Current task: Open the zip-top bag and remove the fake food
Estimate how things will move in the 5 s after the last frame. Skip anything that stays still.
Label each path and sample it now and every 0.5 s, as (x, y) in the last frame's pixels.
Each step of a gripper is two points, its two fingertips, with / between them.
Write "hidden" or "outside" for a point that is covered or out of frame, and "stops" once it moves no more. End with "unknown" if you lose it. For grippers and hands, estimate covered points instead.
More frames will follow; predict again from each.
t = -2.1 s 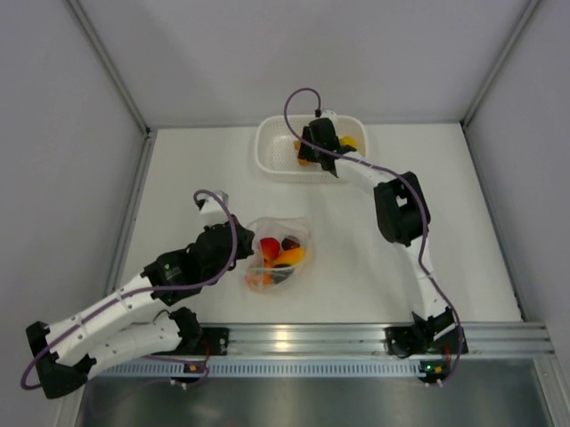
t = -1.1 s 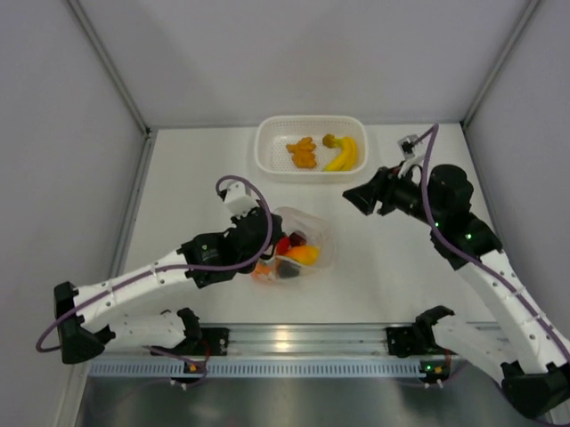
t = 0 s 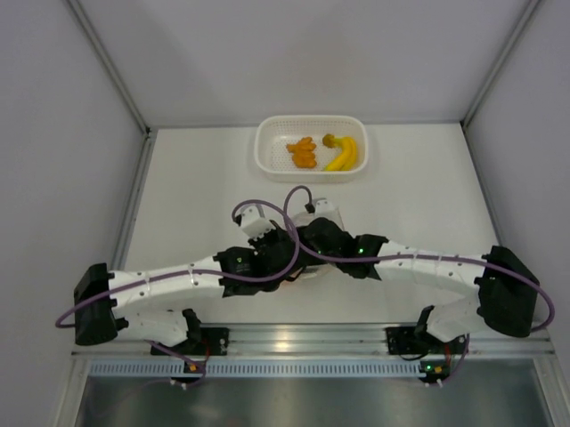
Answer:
clear zip-top bag: (310, 245) (308, 254) (308, 256) (301, 258) (302, 255) (300, 254) (295, 254) (293, 253) (295, 252) stops
dark fake avocado: hidden hidden hidden hidden (327, 198) hidden (315, 164) (306, 167) stops
red fake apple: hidden (287, 237) (289, 238) (288, 239) (291, 242) (286, 243) (280, 247) (278, 248) (278, 248) (282, 246) (287, 248)
dark purple fake plum: hidden (306, 241) hidden hidden (304, 239) (302, 238) (296, 241) (294, 241) (292, 242) (294, 241) (297, 242)
orange fake fruit with green leaf: hidden hidden hidden hidden hidden (284, 266) (278, 274) (274, 277) (273, 277) (274, 277) (278, 279)
robot's left gripper: (292, 233)/(292, 233) (292, 250)/(292, 250) (290, 252)/(290, 252) (287, 250)/(287, 250) (281, 245)/(281, 245) (277, 241)/(277, 241) (271, 238)/(271, 238) (270, 237)/(270, 237) (274, 229)/(274, 229) (280, 225)/(280, 225) (284, 228)/(284, 228)
robot's right gripper: (296, 255)/(311, 251) (299, 270)/(316, 265) (301, 276)/(315, 272) (302, 259)/(317, 255) (331, 183)/(348, 181) (321, 148)/(336, 147) (309, 152)/(336, 148) (319, 141)/(343, 137) (328, 187)/(342, 181) (305, 236)/(317, 232) (295, 246)/(308, 244)

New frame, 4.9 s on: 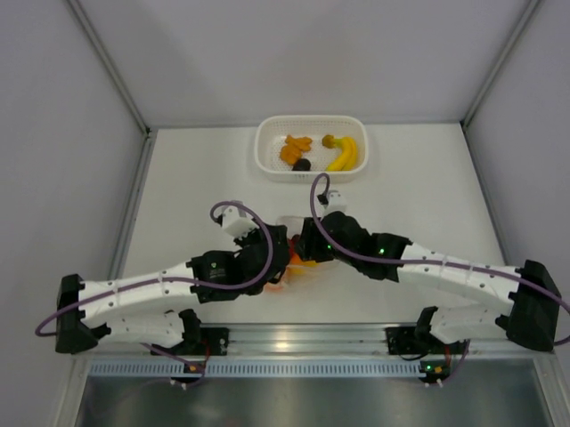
clear zip-top bag: (298, 252) (304, 254) (314, 253) (316, 256) (313, 258) (311, 257) (305, 253) (305, 251) (305, 255) (305, 262) (311, 261)
yellow-orange fake mango: (303, 258) (311, 255) (318, 247) (318, 255) (318, 253) (316, 249) (309, 244) (308, 245) (305, 247) (308, 247) (312, 247)
red fake apple: (287, 248) hidden hidden hidden (287, 250) (284, 248) (283, 243) (286, 245) (290, 250) (293, 263) hidden
dark purple fake plum: (297, 242) (298, 242) (302, 240) (304, 241) (299, 238) (295, 234) (292, 230) (295, 230) (296, 239) hidden hidden
orange fake fruit with green leaf: (277, 278) (285, 282) (303, 284) (300, 286) hidden hidden (301, 275) (304, 272) (303, 281) (301, 288) (312, 286)
robot's left gripper: (283, 227)/(283, 227) (285, 234)/(285, 234) (293, 238)/(293, 238) (298, 245)/(298, 245) (301, 249)/(301, 249) (300, 253)/(300, 253) (294, 254)/(294, 254) (288, 253)/(288, 253) (284, 244)/(284, 244) (280, 239)/(280, 239) (282, 240)/(282, 240)
robot's right gripper: (294, 247)/(308, 245) (311, 232)/(325, 231) (306, 226)/(318, 222) (311, 251)/(325, 250) (311, 257)/(332, 257) (306, 245)/(328, 248) (301, 237)/(322, 240) (304, 239)/(323, 240) (303, 254)/(320, 249) (305, 266)/(320, 254) (307, 263)/(319, 250)

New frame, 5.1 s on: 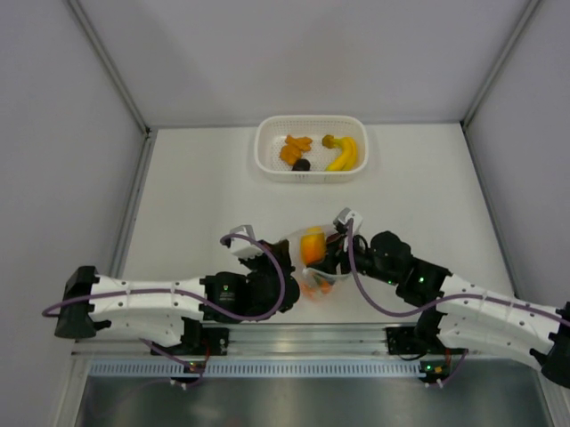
clear zip-top bag: (313, 261) (315, 259) (313, 264) (317, 255) (302, 243) (290, 240) (283, 243) (286, 240) (297, 234) (303, 236) (303, 239)
yellow-orange fake mango: (313, 246) (311, 245) (311, 248) (325, 238) (335, 184) (333, 157) (326, 148) (324, 156) (318, 161) stops
red fake apple: hidden (308, 278) (308, 286) (316, 261) (310, 255) (297, 255) (286, 256) (286, 254) (295, 246) (307, 242) (308, 242)
dark purple fake plum: hidden hidden hidden hidden (309, 237) (304, 239) (298, 241) (296, 238) (302, 230) (311, 227) hidden
orange fake fruit with green leaf: (316, 285) (315, 285) (295, 298) (303, 280) (298, 278) (282, 275) (265, 272) (264, 269) (277, 265) (290, 264) (290, 267)
robot's left gripper: (284, 240)/(284, 240) (290, 239)/(290, 239) (288, 226)/(288, 226) (291, 232)/(291, 232) (268, 230)/(268, 230) (248, 223)/(248, 223) (260, 218)/(260, 218) (268, 213)/(268, 213) (283, 207)/(283, 207) (288, 207)/(288, 207) (297, 219)/(297, 219)
robot's right gripper: (309, 263)/(320, 249) (310, 259)/(321, 245) (303, 275)/(313, 258) (317, 253)/(330, 239) (319, 212)/(336, 203) (334, 155)/(351, 156) (317, 145)/(335, 146) (317, 145)/(345, 145) (339, 173)/(354, 172) (315, 217)/(325, 216) (305, 221)/(317, 222)

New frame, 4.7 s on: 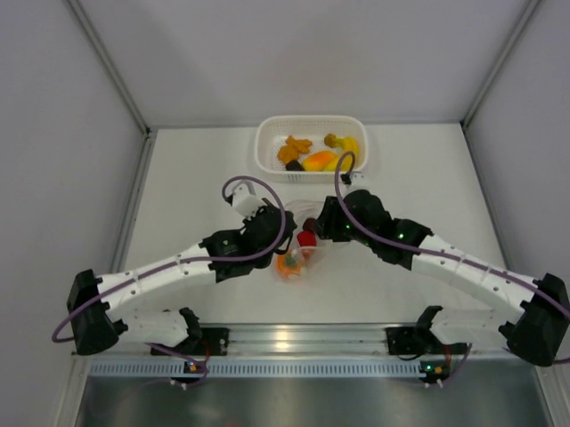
clear zip-top bag: (303, 238) (303, 239) (298, 246) (296, 247) (295, 248) (295, 251) (291, 251) (289, 250) (283, 249) (273, 250) (272, 251)
red fake apple: (306, 241) (308, 243) (298, 245) (295, 248) (293, 250) hidden hidden (302, 196) (305, 183) (311, 160) (314, 164)
dark purple fake plum: (311, 226) hidden hidden hidden hidden hidden hidden (291, 252) (287, 253) (280, 255) (278, 257)
orange fake fruit with green leaf: (290, 264) (290, 268) (289, 271) (286, 273) (284, 274) (283, 278) (281, 278) (280, 278) (275, 279) (268, 281) (265, 282)
robot's left gripper: (290, 213)/(290, 213) (298, 220)/(298, 220) (278, 232)/(278, 232) (273, 236)/(273, 236) (272, 236)/(272, 236) (270, 236)/(270, 236) (271, 231)/(271, 231) (271, 229)/(271, 229) (250, 229)/(250, 229) (242, 232)/(242, 232) (244, 234)/(244, 234)
robot's right gripper: (313, 225)/(325, 225) (302, 225)/(314, 226) (294, 234)/(309, 233) (283, 245)/(301, 240) (281, 246)/(301, 241) (287, 249)/(302, 244) (283, 250)/(299, 242) (286, 229)/(303, 219) (318, 154)/(336, 150) (306, 145)/(323, 141) (300, 147)/(326, 139)

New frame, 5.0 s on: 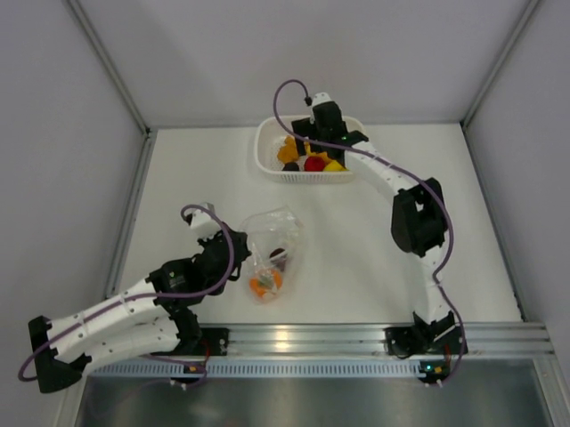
clear zip-top bag: (272, 251) (276, 250) (272, 251) (270, 252) (270, 254) (270, 255) (273, 255) (283, 254) (282, 253) (270, 251) (269, 244)
orange fake fruit with green leaf: (265, 282) (264, 281) (262, 279) (263, 281) (264, 280) (265, 281) (270, 280) (292, 275) (291, 272) (264, 271) (265, 271)
robot's left gripper: (244, 234)/(244, 234) (252, 228)/(252, 228) (252, 225)/(252, 225) (252, 230)/(252, 230) (250, 237)/(250, 237) (247, 239)/(247, 239) (247, 240)/(247, 240) (248, 239)/(248, 239) (254, 235)/(254, 235) (262, 229)/(262, 229) (249, 230)/(249, 230)
robot's right gripper: (300, 147)/(327, 139) (306, 152)/(324, 147) (268, 230)/(282, 223) (269, 232)/(284, 229) (264, 246)/(280, 243) (266, 258)/(286, 253) (272, 255)/(287, 251) (269, 248)/(284, 241) (265, 245)/(278, 236) (262, 249)/(275, 238) (298, 208)/(311, 199)

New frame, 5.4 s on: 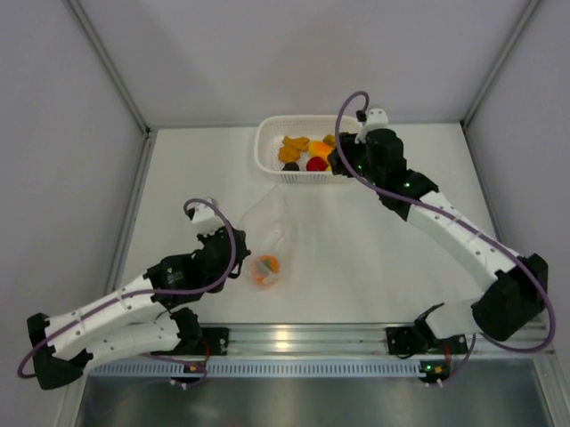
clear zip-top bag: (265, 237) (265, 242) (266, 243) (267, 240) (265, 237) (262, 236) (259, 239) (257, 244) (253, 253) (248, 261) (242, 263)
orange fake fruit with green leaf: (265, 270) (254, 271) (250, 270) (253, 269) (255, 267) (255, 267) (254, 270) (252, 272) (247, 276) (239, 281) (235, 284)
robot's left gripper: (242, 233)/(242, 233) (244, 231)/(244, 231) (244, 230)/(244, 230) (247, 228)/(247, 228) (243, 222)/(243, 222) (241, 227)/(241, 227) (243, 230)/(243, 230) (243, 231)/(243, 231) (237, 237)/(237, 237) (234, 241)/(234, 241) (229, 243)/(229, 243)
robot's right gripper: (330, 156)/(346, 155) (302, 136)/(317, 135) (294, 142)/(321, 138) (305, 129)/(330, 128) (302, 180)/(317, 177) (267, 226)/(280, 220) (254, 231)/(268, 227) (245, 230)/(259, 227) (247, 249)/(262, 245) (240, 277)/(257, 267) (227, 286)/(247, 273)

